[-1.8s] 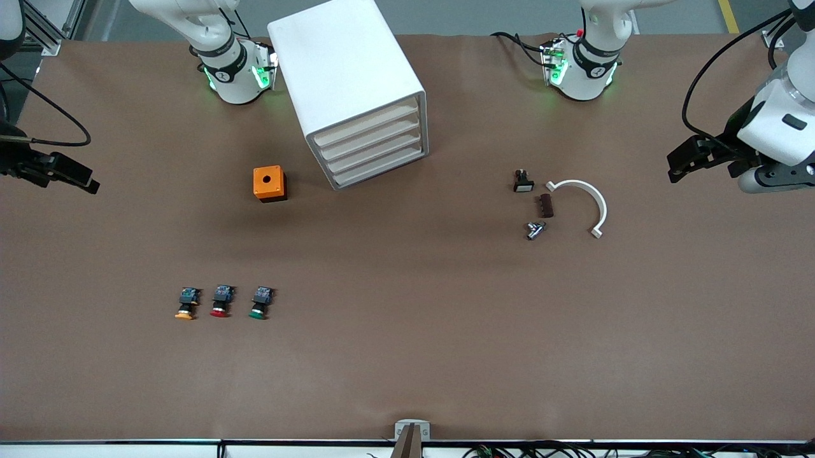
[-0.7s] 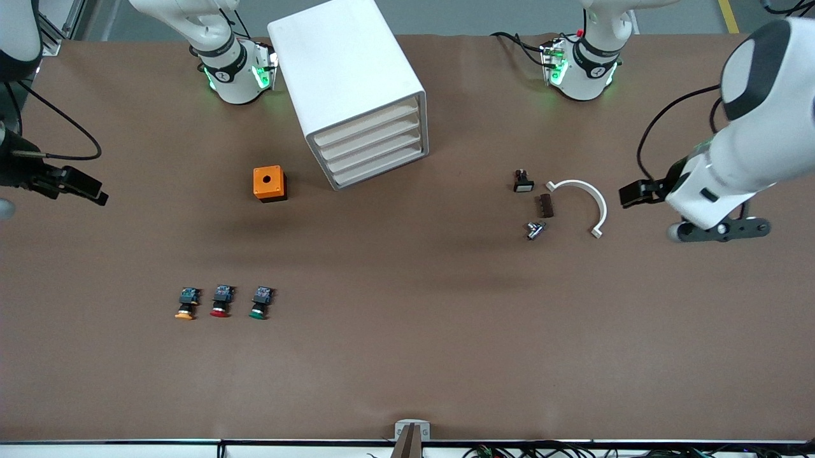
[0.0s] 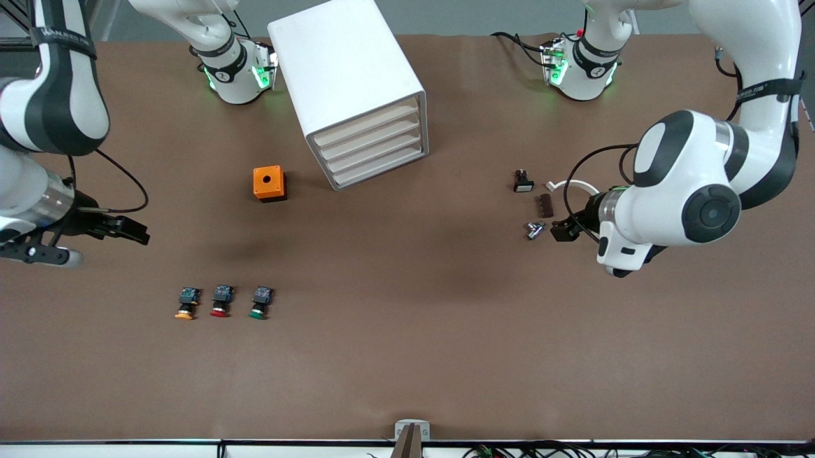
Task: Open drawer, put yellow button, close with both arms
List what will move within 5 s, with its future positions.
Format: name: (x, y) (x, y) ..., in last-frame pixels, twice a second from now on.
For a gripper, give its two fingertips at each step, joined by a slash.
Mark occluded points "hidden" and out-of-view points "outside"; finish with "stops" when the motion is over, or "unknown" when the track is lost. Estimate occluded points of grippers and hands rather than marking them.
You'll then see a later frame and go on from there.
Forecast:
yellow push button: (187, 303) (187, 303) (187, 303) (187, 303) (187, 303) (187, 303) (187, 303) (187, 301) (187, 293) (195, 268) (228, 234)
white cabinet drawer: (352, 90) (352, 90) (352, 90) (352, 90) (352, 90) (352, 92) (365, 117) (374, 137) (376, 145) stops
robot's left gripper: (555, 226)/(589, 202) (519, 219)/(540, 184) (473, 202)/(480, 166) (428, 167)/(427, 140) (400, 144)/(398, 128) (385, 122)/(382, 107) (389, 129)/(388, 124) (416, 174)/(416, 170) (433, 204)/(431, 179) (472, 246)/(470, 211) (505, 261)/(505, 222)
robot's right gripper: (106, 236)/(147, 241) (141, 254)/(178, 259) (158, 270)/(192, 275) (174, 282)/(206, 286) (174, 285)/(206, 289) (173, 292)/(204, 295) (181, 294)/(200, 296) (189, 293)/(202, 295) (183, 282)/(197, 283) (194, 252)/(210, 256) (227, 215)/(242, 225)

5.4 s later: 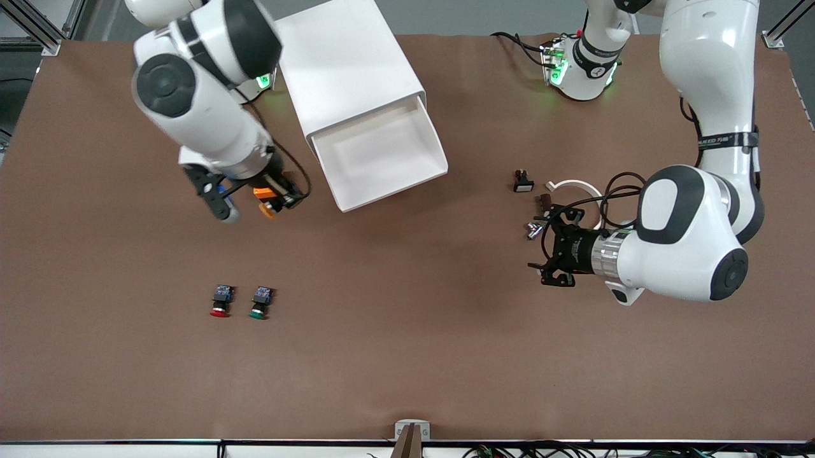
yellow push button: (275, 202) (319, 193) (362, 184) (380, 180) (381, 178) (382, 177) (382, 177) (382, 177) hidden hidden hidden
white cabinet drawer: (376, 145) (376, 145) (376, 145) (376, 145) (376, 145) (376, 145) (376, 145) (376, 145) (366, 122) (355, 99) (352, 90)
robot's left gripper: (531, 263)/(536, 220) (543, 255)/(562, 216) (540, 251)/(564, 216) (517, 244)/(544, 212) (490, 238)/(520, 209) (439, 238)/(474, 220) (422, 249)/(457, 234) (396, 229)/(430, 213) (375, 196)/(408, 180) (354, 158)/(387, 144) (352, 152)/(384, 137)
robot's right gripper: (288, 185)/(299, 199) (353, 159)/(362, 173) (382, 164)/(389, 178) (388, 164)/(395, 180) (374, 164)/(388, 197) (303, 180)/(328, 211) (202, 188)/(237, 212) (113, 189)/(152, 204) (65, 196)/(109, 203) (55, 193)/(100, 199) (38, 192)/(84, 199)

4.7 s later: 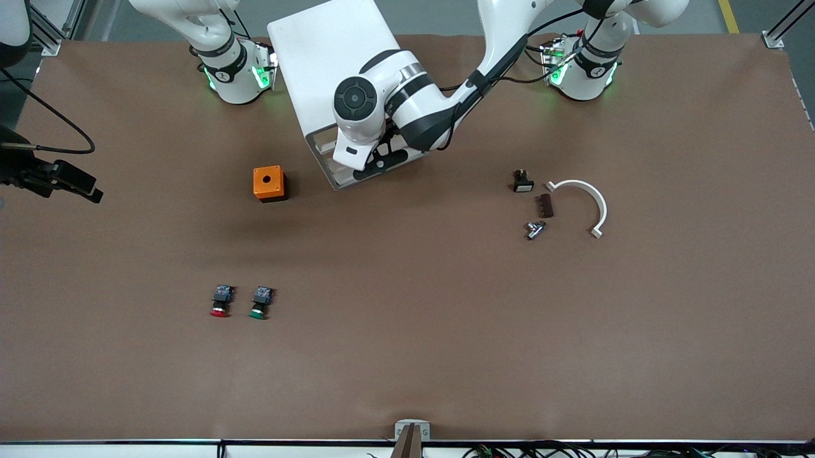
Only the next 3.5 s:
robot's left gripper: (352, 152)/(384, 138) (360, 168)/(391, 150) (444, 246)/(473, 219) (545, 248)/(583, 221) (612, 222)/(656, 200) (674, 182)/(729, 172) (712, 154)/(773, 152) (691, 153)/(746, 154)
robot's right gripper: (53, 193)/(99, 198) (35, 192)/(80, 199) stops

